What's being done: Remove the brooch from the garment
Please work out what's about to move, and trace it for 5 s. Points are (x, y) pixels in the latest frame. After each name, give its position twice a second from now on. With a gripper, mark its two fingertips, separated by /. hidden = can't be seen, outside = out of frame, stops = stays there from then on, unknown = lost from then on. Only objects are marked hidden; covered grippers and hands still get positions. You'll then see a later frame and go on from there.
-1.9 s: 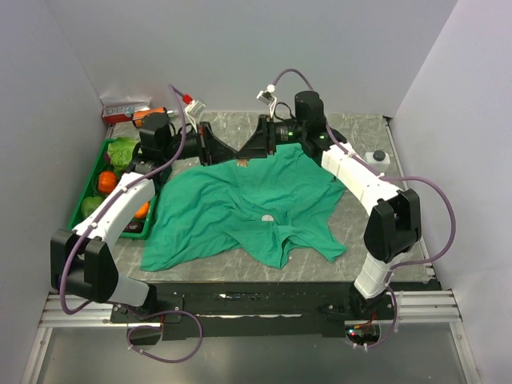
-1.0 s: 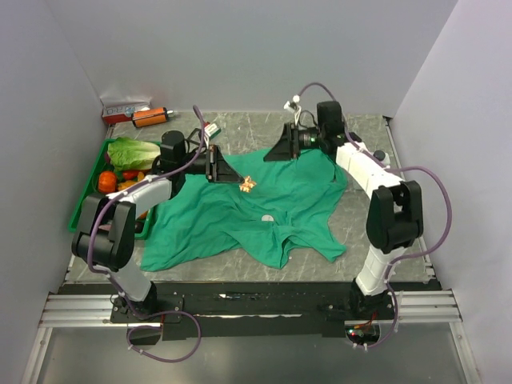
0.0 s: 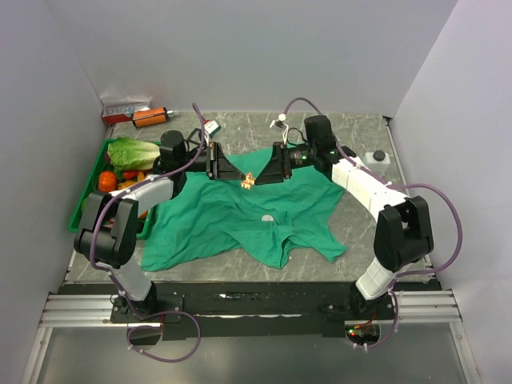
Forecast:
robot's right gripper: (254, 182)/(255, 180) (250, 184)/(251, 183) (251, 180)/(252, 180) (253, 177)/(254, 176) (253, 178)/(253, 178) (252, 173)/(252, 173) stops

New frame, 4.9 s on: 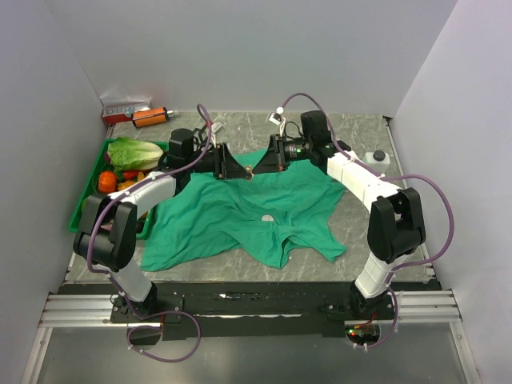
gold-orange brooch: (248, 172) (248, 173) (248, 173) (248, 173) (245, 173) (240, 169) (236, 162) (244, 156) (255, 163) (257, 166) (258, 167)
robot's left gripper: (248, 175)/(251, 175) (246, 171)/(252, 171) (246, 171)/(251, 172) (245, 170)/(249, 171) (245, 168)/(250, 169) (225, 146)/(230, 150) (220, 155)/(225, 160) (196, 116)/(210, 120) (188, 129)/(205, 132) (193, 129)/(204, 131) (199, 132)/(205, 134)
robot's right gripper: (252, 171)/(252, 171) (252, 171)/(252, 171) (252, 171)/(252, 171) (252, 171)/(252, 171) (250, 169)/(250, 169) (245, 169)/(245, 169) (242, 159)/(242, 159) (250, 154)/(250, 154) (261, 163)/(261, 163) (264, 165)/(264, 165) (265, 165)/(265, 165)

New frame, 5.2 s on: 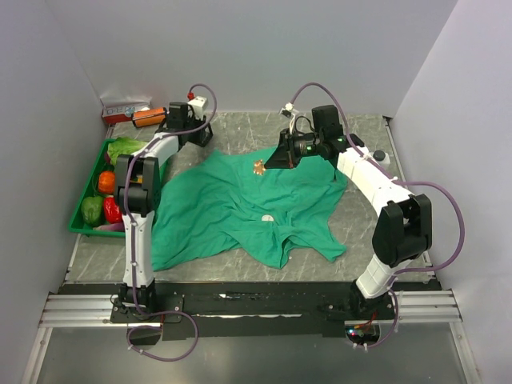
gold-orange brooch: (258, 167) (259, 167) (262, 171) (264, 173) (264, 173) (259, 170) (254, 173) (252, 175) (247, 170) (242, 159) hidden
robot's left gripper: (201, 135)/(206, 136) (202, 140)/(204, 141) (204, 148)/(204, 150) (198, 152)/(201, 163) (195, 141)/(204, 154) (215, 161)/(221, 167) (237, 168)/(239, 175) (247, 168)/(247, 174) (249, 170)/(249, 170) (225, 151)/(225, 151) (204, 145)/(204, 145)
robot's right gripper: (265, 165)/(265, 165) (265, 165)/(265, 165) (267, 169)/(267, 169) (270, 171)/(270, 171) (270, 170)/(270, 170) (266, 167)/(266, 167) (259, 172)/(259, 172) (257, 173)/(257, 173) (255, 175)/(256, 174) (281, 161)/(296, 151) (292, 162)/(310, 152)

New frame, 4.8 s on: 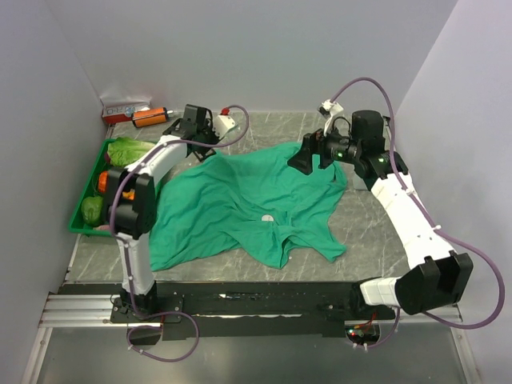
robot's left gripper: (209, 146)/(209, 146) (199, 142)/(199, 142) (201, 143)/(201, 143) (205, 144)/(207, 146) (204, 153)/(206, 156) (203, 149)/(203, 149) (200, 145)/(200, 145) (200, 146)/(200, 146) (198, 147)/(200, 152) (208, 145)/(213, 154) (179, 85)/(203, 98)
robot's right gripper: (289, 161)/(306, 150) (296, 165)/(314, 157) (298, 164)/(315, 157) (298, 164)/(315, 157) (298, 165)/(315, 157) (297, 165)/(314, 158) (296, 165)/(313, 159) (296, 165)/(312, 160) (295, 165)/(312, 160) (298, 153)/(316, 146) (323, 115)/(350, 114)

